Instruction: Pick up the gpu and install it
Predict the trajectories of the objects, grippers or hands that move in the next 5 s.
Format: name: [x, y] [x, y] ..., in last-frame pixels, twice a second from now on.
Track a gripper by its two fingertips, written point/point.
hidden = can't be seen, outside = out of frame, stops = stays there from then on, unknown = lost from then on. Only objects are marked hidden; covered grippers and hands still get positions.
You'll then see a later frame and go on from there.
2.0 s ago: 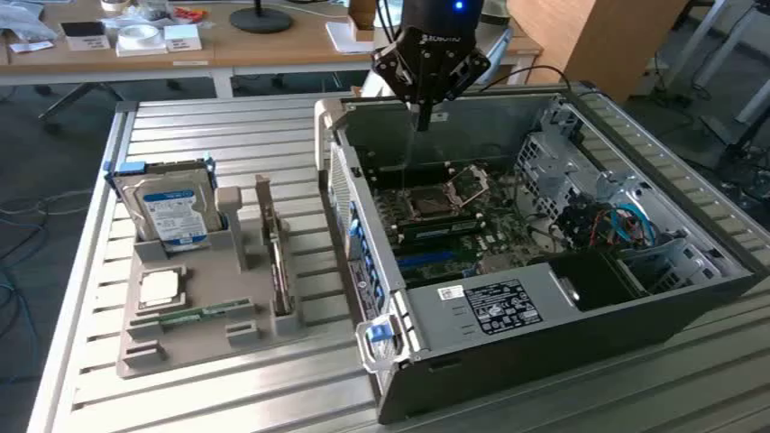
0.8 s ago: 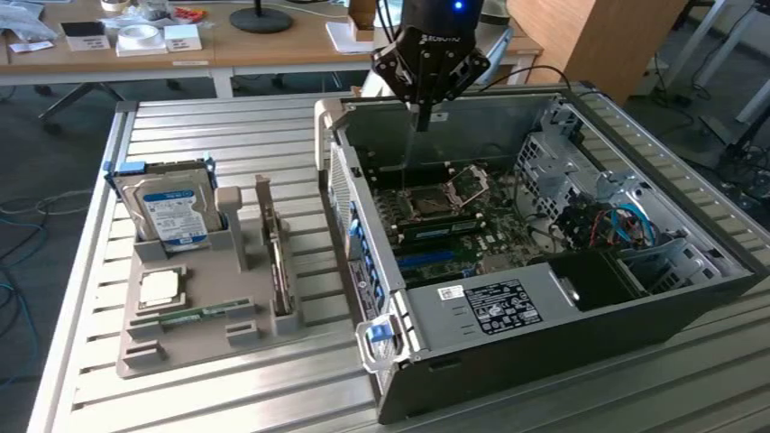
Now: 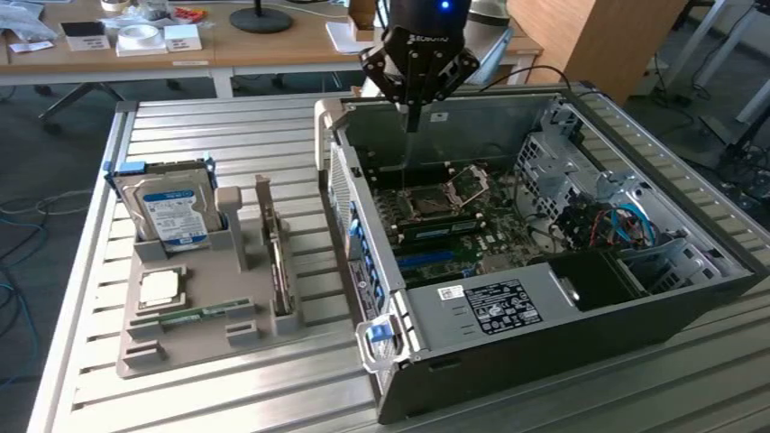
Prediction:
gripper: [410, 128]/[410, 128] [398, 129]/[398, 129] [384, 130]/[384, 130] [371, 132]/[371, 132] [359, 133]/[358, 133] [347, 134]/[347, 134] [337, 135]/[337, 135] [328, 136]/[327, 136] [320, 137]/[319, 137] [318, 137]/[317, 137] [314, 138]/[313, 138]

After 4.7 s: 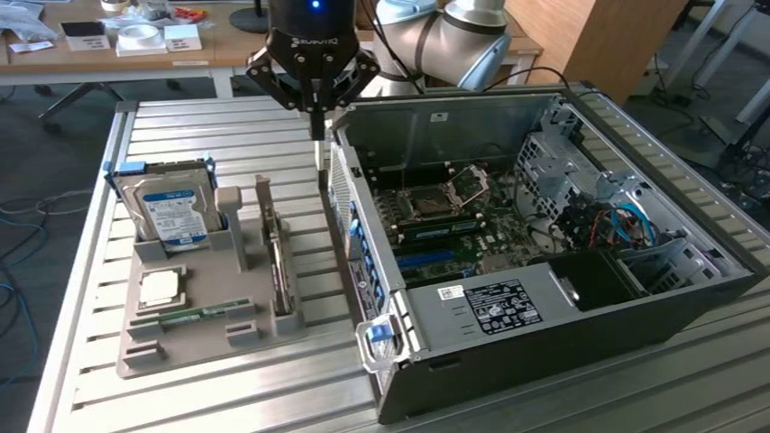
gripper: [317, 137]/[317, 137] [311, 138]/[310, 138] [301, 139]/[300, 139] [290, 140]/[289, 141] [277, 142]/[277, 142] [269, 143]/[268, 143] stops

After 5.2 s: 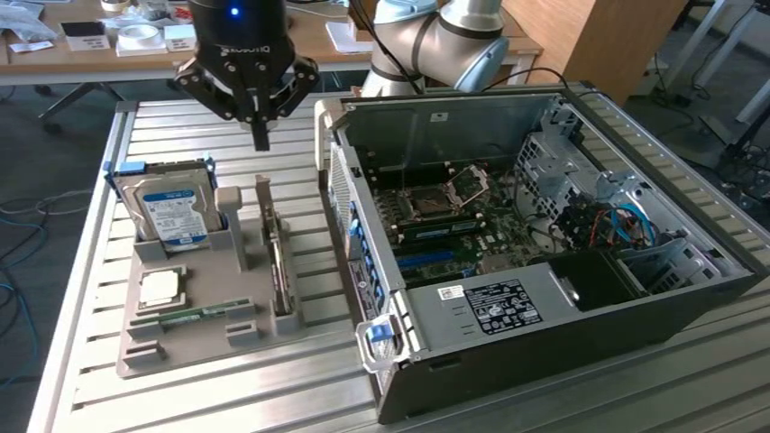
gripper: [263, 147]/[263, 147] [263, 153]/[262, 153] [262, 160]/[262, 160] [261, 168]/[261, 168] [262, 177]/[261, 177] [262, 184]/[261, 184] [262, 186]/[262, 186] [263, 189]/[262, 189] [264, 193]/[263, 193] stops

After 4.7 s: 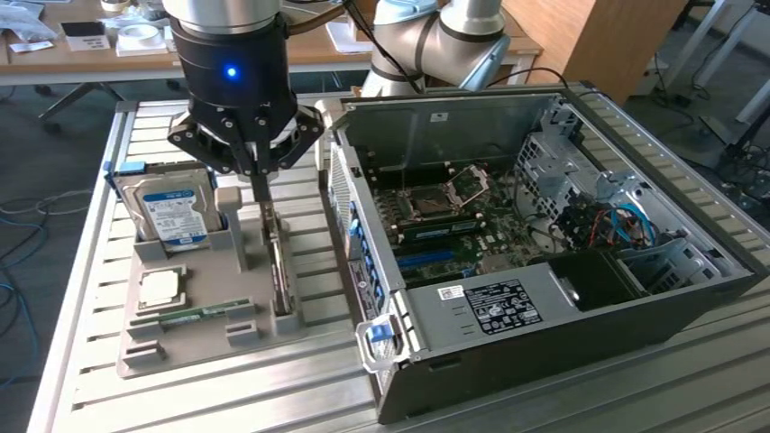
gripper: [264, 197]/[263, 197] [264, 197]/[263, 197] [264, 197]/[263, 197] [274, 197]/[254, 198] [280, 195]/[247, 198] [280, 195]/[247, 198] [283, 195]/[244, 199] [284, 201]/[245, 205] [285, 207]/[246, 211] [285, 213]/[247, 217] [286, 219]/[249, 222]

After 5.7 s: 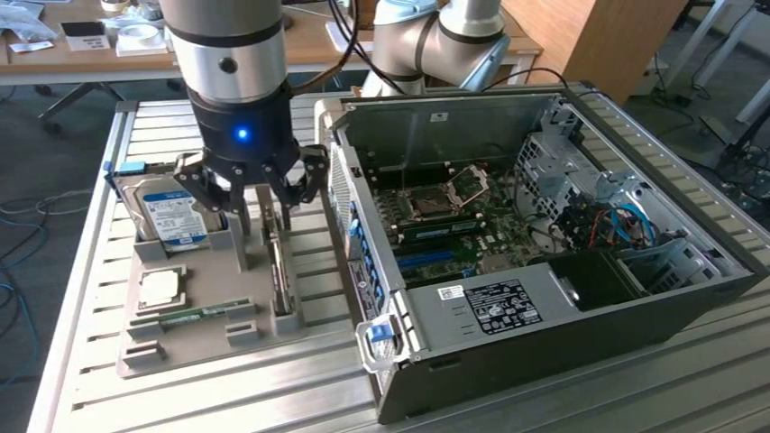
gripper: [287, 226]/[250, 230] [287, 231]/[251, 235] [288, 236]/[253, 240] [289, 242]/[254, 246] [289, 247]/[255, 251] [291, 251]/[257, 255] [293, 255]/[260, 259] [295, 259]/[262, 263] [295, 262]/[263, 266] stops

